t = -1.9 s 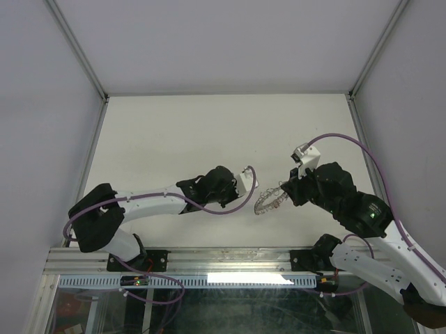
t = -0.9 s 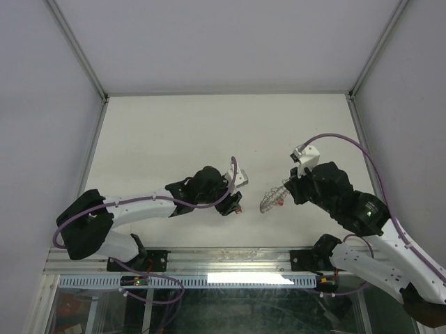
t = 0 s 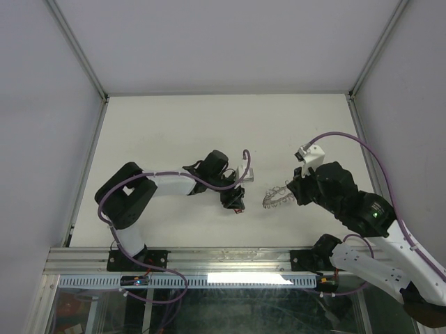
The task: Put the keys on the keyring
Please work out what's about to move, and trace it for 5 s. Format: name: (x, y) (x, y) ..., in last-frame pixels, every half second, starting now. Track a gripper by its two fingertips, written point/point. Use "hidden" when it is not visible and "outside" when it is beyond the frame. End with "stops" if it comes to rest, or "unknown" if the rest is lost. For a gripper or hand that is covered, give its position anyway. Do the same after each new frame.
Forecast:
robot's left gripper: (244, 198)/(245, 208) (243, 200)/(244, 211) (243, 207)/(243, 216) (245, 211)/(245, 215) (244, 209)/(244, 215) (242, 209)/(242, 215) (241, 207)/(241, 213) (240, 208)/(240, 214) (239, 201)/(240, 208) (236, 208)/(236, 214) (231, 208)/(231, 214)

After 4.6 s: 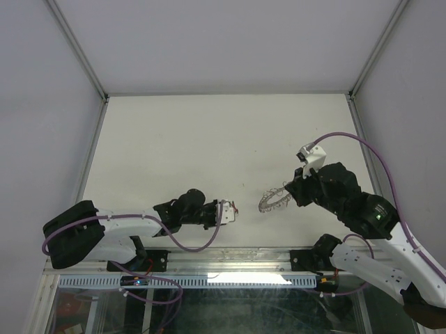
large metal keyring with small rings: (275, 198) (275, 199) (274, 199) (275, 199) (274, 199) (274, 199) (273, 199) (273, 199) (269, 201) (254, 214) (245, 214)
small key with red tag: (232, 208) (232, 208) hidden hidden hidden hidden hidden (231, 204) (235, 205) (232, 196) (230, 196)
robot's left gripper: (229, 214)/(230, 219) (234, 207)/(234, 214) (236, 207)/(235, 219) (239, 209)/(238, 219) (239, 208)/(237, 217) (237, 212)/(237, 215) (237, 211)/(237, 212) (236, 199)/(236, 200) (235, 199)/(235, 200) (233, 190)/(233, 190) (228, 193)/(228, 193)
robot's right gripper: (287, 185)/(287, 185) (287, 186)/(287, 186) (287, 186)/(287, 186) (287, 186)/(287, 186) (286, 186)/(286, 186) (285, 185)/(286, 185) (285, 185)/(285, 185) (285, 185)/(285, 185) (281, 188)/(281, 188) (262, 202)/(262, 202) (247, 202)/(247, 202)

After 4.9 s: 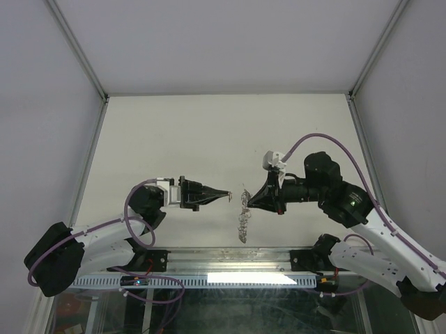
large metal keyring with small rings: (245, 216) (248, 206) (251, 203) (247, 199) (240, 208) (236, 212) (236, 210) (234, 210) (237, 210) stops
robot's right gripper: (248, 204)/(248, 203) (250, 193)/(250, 193) (255, 190)/(255, 190) (250, 189)/(250, 189) (243, 196)/(243, 196) (238, 200)/(238, 200) (238, 199)/(238, 199) (238, 197)/(238, 197) (238, 196)/(237, 196) stops

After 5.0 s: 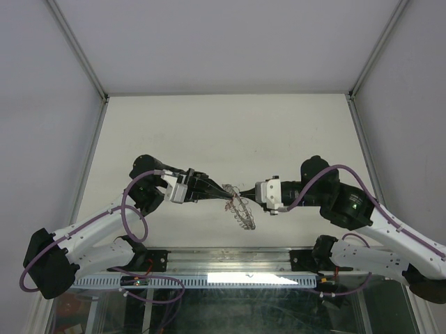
large metal keyring with small rings: (239, 207) (240, 209) (240, 207) (242, 199) (240, 192) (239, 187) stops
small key with red tag: (234, 198) (234, 200) (235, 199) (233, 189) (233, 178) (236, 174) (238, 175) (239, 178) stops
robot's left gripper: (233, 197)/(233, 198) (233, 198)/(233, 198) (233, 197)/(233, 198) (233, 189)/(231, 197) (229, 170)/(230, 179) (235, 166)/(236, 175) (237, 166)/(238, 173) (239, 168)/(239, 171) stops
robot's right gripper: (240, 193)/(240, 193) (241, 193)/(241, 193) (241, 189)/(241, 189) (243, 183)/(243, 183) (244, 174)/(244, 174) (244, 167)/(244, 167) (243, 168)/(244, 168) (242, 169)/(243, 169) stops

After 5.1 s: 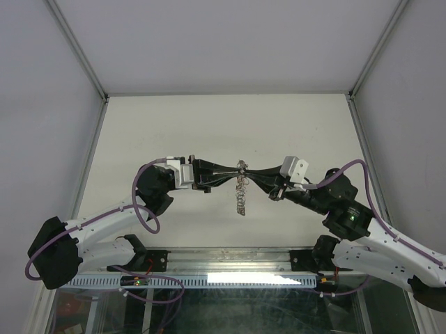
robot's left gripper: (241, 169)/(242, 172) (242, 170)/(242, 171) (244, 173)/(244, 174) (242, 172)/(242, 173) (242, 175)/(241, 176) (242, 178)/(241, 179) (242, 179)/(241, 180) (242, 174)/(241, 184) stops
robot's right gripper: (244, 171)/(244, 171) (244, 171)/(244, 171) (244, 180)/(247, 173) (246, 180)/(249, 172) (243, 181)/(245, 173) (242, 179)/(243, 175) (242, 179)/(243, 178) (244, 178)/(244, 178) (249, 179)/(249, 179) stops

